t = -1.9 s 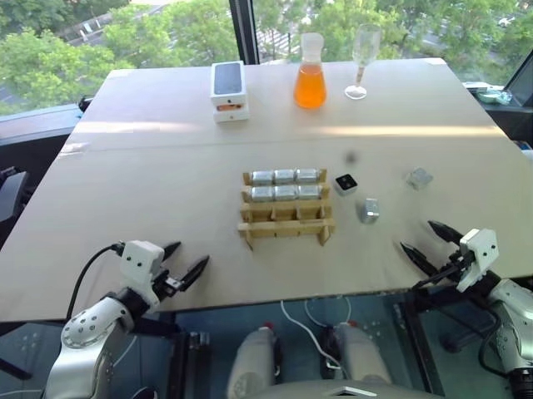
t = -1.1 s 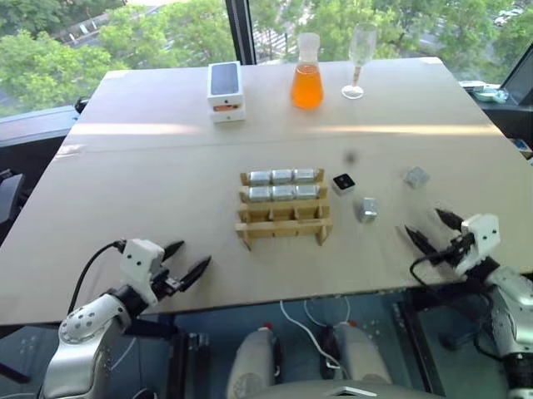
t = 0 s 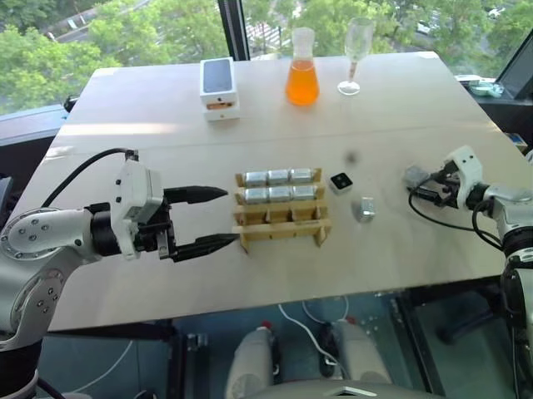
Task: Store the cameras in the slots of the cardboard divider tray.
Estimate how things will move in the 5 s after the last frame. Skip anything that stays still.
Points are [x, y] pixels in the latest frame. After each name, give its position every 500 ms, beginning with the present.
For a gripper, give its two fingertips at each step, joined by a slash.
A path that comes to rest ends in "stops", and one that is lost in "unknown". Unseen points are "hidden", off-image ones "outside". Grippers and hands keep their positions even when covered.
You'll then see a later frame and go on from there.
silver cube camera: [416, 177] [392, 155] [389, 154] [386, 153] [383, 153] [381, 153] [375, 152] [372, 150] [363, 143] [326, 152] [291, 169]
left gripper: [228, 193]/[240, 235] [224, 198]/[235, 239] [225, 197]/[236, 237] [226, 195]/[238, 234] [226, 195]/[240, 234] [223, 195]/[237, 235] [221, 195]/[235, 234] [221, 190]/[234, 230] [219, 187]/[233, 225] [238, 156]/[251, 183] [267, 151]/[276, 174]
right gripper: [406, 188]/[430, 175] [416, 181]/[421, 178] [390, 166]/[408, 160] [372, 157]/[399, 149] [367, 155]/[393, 148] [366, 155]/[391, 148] [364, 158]/[387, 149] [362, 155]/[383, 147] [359, 148]/[375, 139] [329, 164]/[336, 143] [301, 181]/[298, 155]

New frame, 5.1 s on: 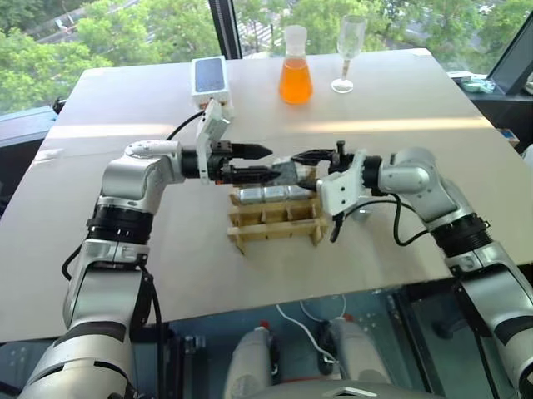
silver cube camera: [285, 172] [282, 179] [280, 186] [277, 187] [258, 201] [253, 202] [262, 204] [260, 214] [256, 211] stops
silver cube camera: [361, 209] [361, 209] [361, 209] hidden [367, 208] [371, 209] [371, 209] [371, 209] [369, 209] stops
left gripper: [273, 152]/[281, 174] [274, 161]/[281, 178] [275, 170]/[281, 182] [272, 171]/[277, 183] [252, 189]/[257, 202] [253, 190]/[255, 205] [262, 192]/[264, 207] [260, 201]/[261, 216] [263, 192]/[261, 226] [234, 195]/[242, 236] [235, 197]/[245, 240]
right gripper: [297, 184]/[291, 158] [294, 189]/[286, 165] [292, 194]/[282, 172] [300, 198]/[299, 155] [351, 231]/[370, 196] [359, 257]/[376, 224] [359, 258]/[377, 226] [361, 252]/[381, 220] [361, 238]/[386, 210] [349, 214]/[383, 209] [354, 205]/[378, 204]

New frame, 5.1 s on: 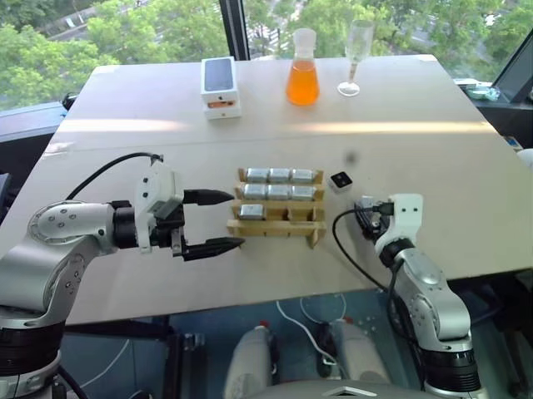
silver cube camera: [366, 208] [358, 185] [306, 196] [276, 212] [272, 208] stops
black-faced cube camera: [341, 182] [339, 182] [338, 182] [341, 181] [339, 181] [341, 181] [341, 182] [339, 182] [334, 174] [314, 172] [290, 188]
left gripper: [235, 197]/[246, 240] [232, 198]/[242, 241] [222, 205]/[232, 246] [203, 218]/[219, 259] [199, 215]/[216, 254] [205, 215]/[221, 254] [215, 210]/[230, 249] [219, 203]/[234, 242] [224, 180]/[239, 218] [250, 153]/[261, 186] [281, 161]/[282, 193]
right gripper: [355, 204]/[377, 203] [348, 182]/[369, 180] [299, 205]/[306, 186] [270, 219]/[270, 200] [266, 214]/[268, 195] [278, 204]/[279, 174] [306, 183]/[323, 152] [328, 186]/[355, 172] [326, 181]/[344, 166] [311, 184]/[317, 160] [295, 200]/[284, 175]

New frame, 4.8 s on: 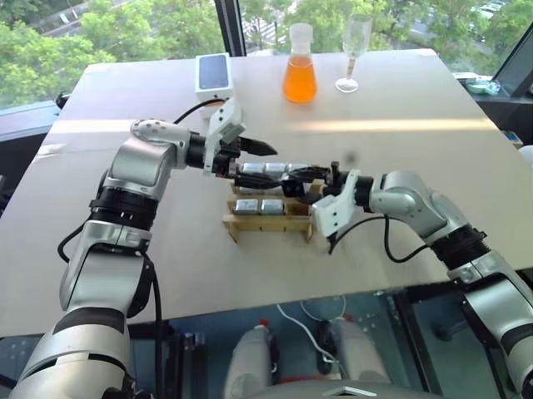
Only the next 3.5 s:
silver cube camera: [247, 207] [248, 206] [247, 206] [249, 205] [251, 203] stops
silver cube camera: [272, 208] [273, 207] [272, 207] [274, 206] [276, 206] [277, 205] [282, 200] [279, 201]
black-faced cube camera: [293, 187] [286, 190] [287, 194] [294, 198] [300, 202] stops
cardboard divider tray: [273, 202] [275, 201] [274, 201] [276, 200] [279, 200] stops
left gripper: [278, 153]/[281, 183] [285, 174]/[283, 208] [293, 185]/[297, 201] [296, 186]/[301, 204] [299, 187]/[306, 207] [301, 188]/[307, 208] [306, 184]/[302, 215] [247, 170]/[263, 204]
right gripper: [297, 199]/[288, 173] [291, 202]/[278, 178] [293, 205]/[279, 182] [323, 230]/[322, 200] [352, 255]/[364, 217] [363, 263]/[380, 221] [360, 260]/[378, 222] [376, 249]/[396, 217]

